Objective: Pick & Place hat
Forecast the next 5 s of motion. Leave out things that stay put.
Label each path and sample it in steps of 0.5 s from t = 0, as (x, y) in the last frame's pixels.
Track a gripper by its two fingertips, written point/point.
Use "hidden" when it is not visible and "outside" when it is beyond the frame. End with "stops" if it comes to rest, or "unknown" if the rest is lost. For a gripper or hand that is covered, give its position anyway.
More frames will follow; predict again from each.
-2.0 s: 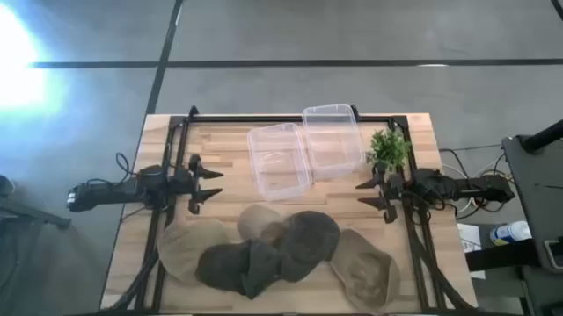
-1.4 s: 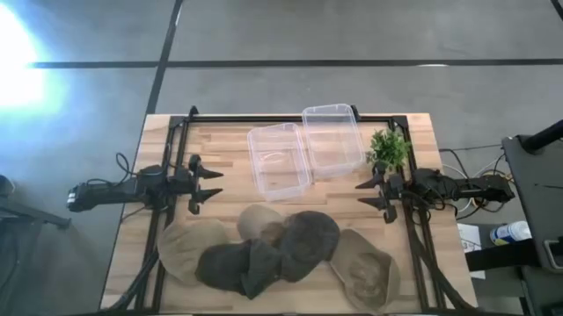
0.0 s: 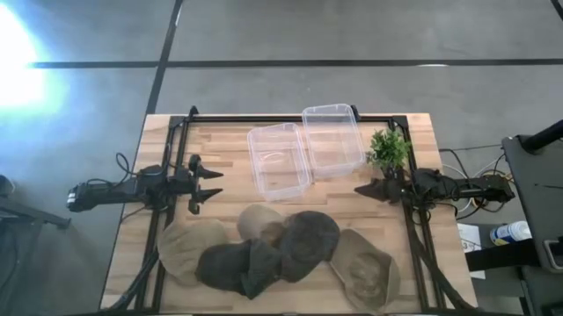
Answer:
brown cap: (365, 271) (365, 271) (366, 271) (369, 272) (371, 272) (355, 228) (338, 183) (322, 139) (321, 145) stops
dark grey cap: (306, 245) (306, 245) (307, 245) (307, 245) (308, 246) (308, 240) (307, 233) (307, 227) stops
robot's left gripper: (223, 177)/(223, 190) (223, 177)/(223, 190) (223, 177)/(223, 190) (223, 177)/(223, 190) (223, 177)/(223, 190) (223, 177)/(223, 190) (223, 177)/(223, 190) (223, 177)/(223, 190) (223, 177)/(223, 190) (224, 178)/(223, 191) (223, 177)/(221, 177)
robot's right gripper: (357, 190)/(354, 189) (356, 212)/(356, 213) (361, 234)/(366, 230) (354, 248)/(357, 241) (361, 242)/(361, 242) (369, 153)/(369, 153) (375, 113)/(375, 113) (336, 134)/(336, 134) (310, 152)/(318, 145) (301, 174)/(308, 165) (309, 198)/(315, 190)

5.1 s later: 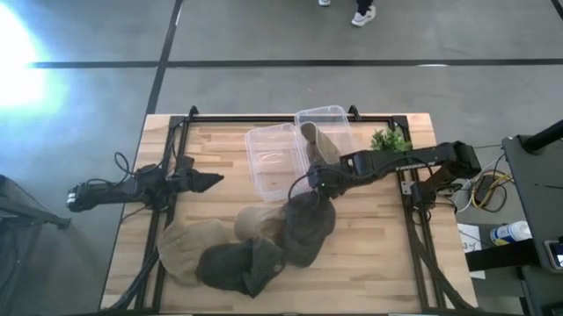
tan cap: (264, 227) (264, 227) (264, 227) (262, 230) (265, 229) (268, 226) (272, 218) (282, 201) (292, 190) (300, 188) (308, 186)
dark grey cap: (307, 227) (307, 227) (307, 227) (309, 229) (314, 231) (317, 233) (319, 235) stops
robot's left gripper: (224, 179)/(222, 177) (221, 214)/(225, 213) (229, 210)/(234, 211) (243, 217)/(247, 220) (254, 232)/(255, 234) (250, 232)/(250, 232) (241, 206)/(241, 206) (261, 192)/(261, 193) (273, 191)/(272, 191) (280, 188)/(279, 189) (278, 178)/(278, 186)
robot's right gripper: (310, 202)/(317, 194) (320, 219)/(326, 211) (321, 222)/(327, 214) (321, 222)/(327, 214) (321, 222)/(328, 214) (313, 216)/(317, 205) (301, 192)/(301, 178) (310, 176)/(310, 163) (308, 197)/(308, 183) (305, 200)/(305, 192) (304, 180)/(304, 179)

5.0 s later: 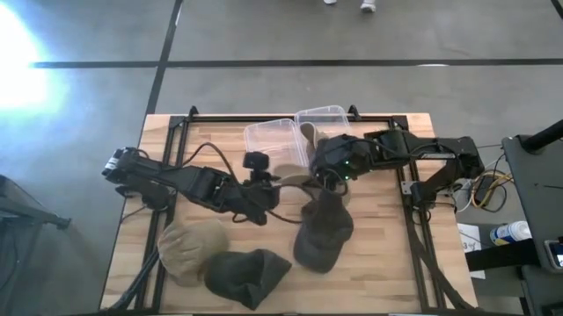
tan cap: (308, 186) (345, 102) (319, 147) (341, 205) (334, 206) (328, 200) (322, 157) (316, 115) (324, 138) (325, 145) (324, 145)
robot's left gripper: (278, 178)/(278, 186) (249, 172)/(254, 185) (246, 172)/(252, 183) (275, 170)/(274, 185) (290, 195)/(286, 210) (301, 204)/(299, 213) (299, 189)/(299, 189) (299, 115)/(299, 115) (311, 132)/(311, 132) (321, 132)/(322, 133) (324, 143)/(325, 143)
robot's right gripper: (304, 180)/(304, 179) (336, 89)/(336, 89) (314, 131)/(314, 131) (334, 189)/(334, 189) (326, 194)/(326, 194) (317, 193)/(317, 193) (327, 176)/(325, 173) (373, 120)/(377, 117) (368, 122)/(373, 118) (360, 132)/(366, 128) (360, 137)/(366, 133)

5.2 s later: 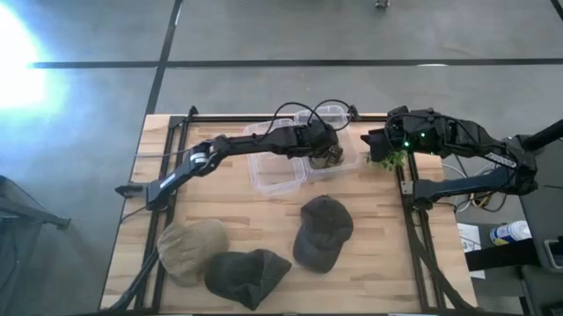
tan cap: (193, 251) (193, 251) (193, 251) (205, 247) (220, 243) (236, 238) (251, 229) (254, 227) (260, 223) (262, 216) (268, 217)
black cap: (247, 276) (247, 276) (247, 276) (255, 278) (264, 280) (274, 282) (280, 282) stops
robot's left gripper: (320, 142)/(324, 144) (309, 136)/(317, 143) (255, 190)/(256, 203) (208, 236)/(212, 247) (194, 252)/(202, 259) (237, 240)/(244, 246) (250, 229)/(254, 239) (251, 232)/(253, 242) (256, 229)/(258, 239) (253, 213)/(257, 224) (252, 182)/(254, 195)
robot's right gripper: (361, 137)/(367, 133) (361, 138)/(367, 134) (350, 164)/(354, 158) (325, 197)/(328, 193) (308, 205)/(311, 199) (302, 222)/(306, 217) (281, 225)/(286, 222) (275, 223)/(281, 220) (267, 225)/(271, 221) (271, 214)/(271, 214) (303, 214)/(303, 214)

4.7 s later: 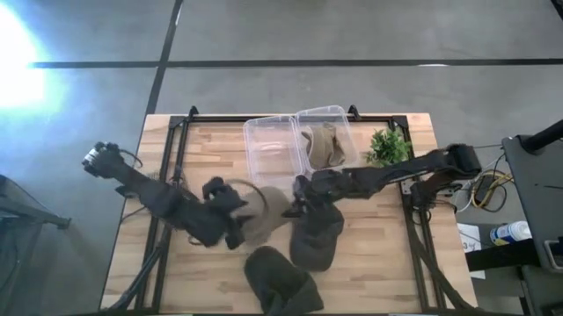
tan cap: (261, 213) (273, 219) (281, 225) (289, 230) (293, 225) (303, 215) (328, 133) (337, 115) (331, 131) (330, 141) (331, 142)
robot's left gripper: (248, 203)/(253, 214) (273, 182)/(273, 194) (295, 215)/(293, 225) (303, 198)/(300, 210) (303, 209)/(301, 220) (312, 202)/(312, 202) (320, 117)/(320, 117) (326, 97)/(326, 97) (320, 115)/(320, 115) (331, 131)/(331, 131) (333, 133)/(338, 135)
robot's right gripper: (282, 214)/(282, 214) (302, 211)/(302, 211) (306, 215)/(306, 215) (314, 218)/(314, 218) (315, 213)/(315, 213) (320, 204)/(318, 200) (368, 131)/(376, 121) (381, 124)/(390, 115) (379, 129)/(388, 120) (377, 134)/(386, 125) (374, 141)/(382, 132)

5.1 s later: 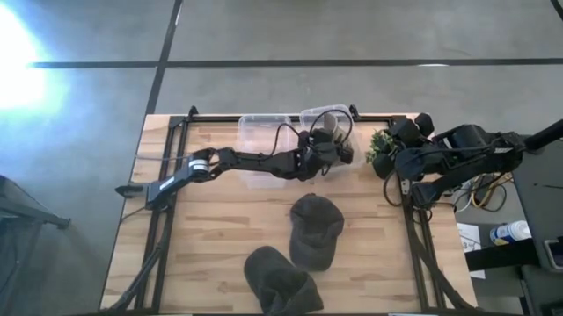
dark grey cap: (316, 232) (316, 232) (316, 232) (316, 232) (316, 232) (317, 230) (320, 221) stops
black cap: (281, 283) (281, 283) (281, 283) (281, 283) (280, 283) (274, 281) (263, 271) (264, 271) (268, 259) (273, 245) (253, 141)
robot's left gripper: (332, 130)/(339, 133) (327, 150)/(333, 159) (274, 235)/(275, 245) (266, 258)/(264, 268) (264, 246)/(264, 255) (246, 251)/(249, 259) (231, 243)/(236, 248) (224, 257)/(230, 260) (242, 258)/(244, 259) (254, 240)/(254, 240) (229, 148)/(229, 148)
robot's right gripper: (374, 141)/(383, 132) (372, 162)/(378, 153) (334, 221)/(337, 213) (314, 255)/(319, 248) (302, 295)/(304, 287) (293, 290)/(291, 280) (281, 261)/(281, 251) (283, 260)/(283, 250) (280, 259)/(281, 249) (275, 246)/(276, 236) (299, 170)/(305, 160)

